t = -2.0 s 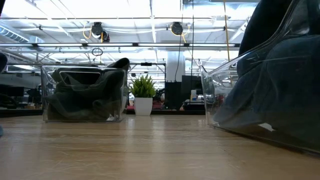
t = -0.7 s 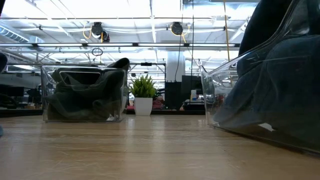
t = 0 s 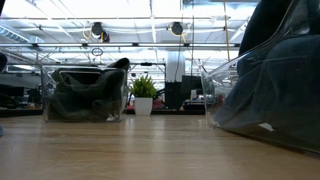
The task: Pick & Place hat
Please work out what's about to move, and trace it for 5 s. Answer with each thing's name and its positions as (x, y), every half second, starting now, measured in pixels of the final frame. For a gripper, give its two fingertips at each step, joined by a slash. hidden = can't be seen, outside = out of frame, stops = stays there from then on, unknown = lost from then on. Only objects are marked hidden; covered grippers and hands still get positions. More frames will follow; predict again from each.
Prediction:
robot's left gripper: outside outside outside outside outside outside (120, 0)/outside (117, 2)/outside (89, 4)/outside (18, 12)/outside (28, 19)/outside
robot's right gripper: (267, 4)/(267, 4) outside (252, 8)/(252, 8) (254, 7)/(254, 7) (254, 9)/(254, 9) (254, 10)/(254, 10) (254, 10)/(254, 10) (254, 10)/(254, 10) (254, 10)/(254, 10) (251, 14)/(251, 14) (255, 10)/(255, 10)

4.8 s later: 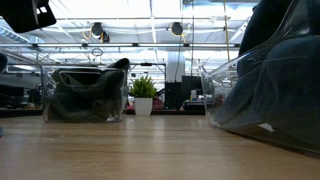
robot's left gripper: (20, 16)/outside (28, 20)/outside (43, 28)/(25, 1) (42, 29)/(25, 1) outside outside outside outside outside outside outside
robot's right gripper: (254, 11)/(254, 11) (255, 9)/(255, 9) outside outside outside outside stops

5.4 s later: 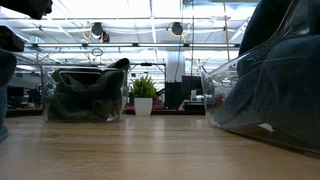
blue fabric hat: (3, 93) (4, 93) (4, 99) (51, 42) (128, 2) (199, 6) (243, 25) (256, 48) (258, 55) stops
clear plastic bin with blue clothing: (270, 90) (270, 90) (270, 90) (270, 90) (270, 90) (270, 90) (268, 90) (262, 91) stops
robot's left gripper: outside outside outside outside outside outside outside (254, 43)/(254, 43) (255, 35)/(258, 29) (249, 5)/outside outside

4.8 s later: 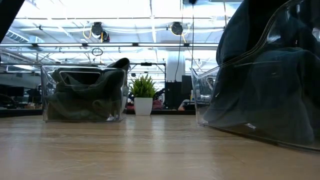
robot's left gripper: outside outside outside outside (71, 1)/outside (64, 13)/(57, 9) (60, 26)/(53, 22) (58, 30)/(51, 27) (59, 34)/(52, 31) (59, 43)/(52, 40) (67, 46)/(62, 44)
robot's right gripper: outside outside outside outside (270, 10)/(270, 10) (266, 26)/(266, 26) (263, 42)/(263, 42) (253, 54)/(253, 54) (252, 59)/(252, 59) stops

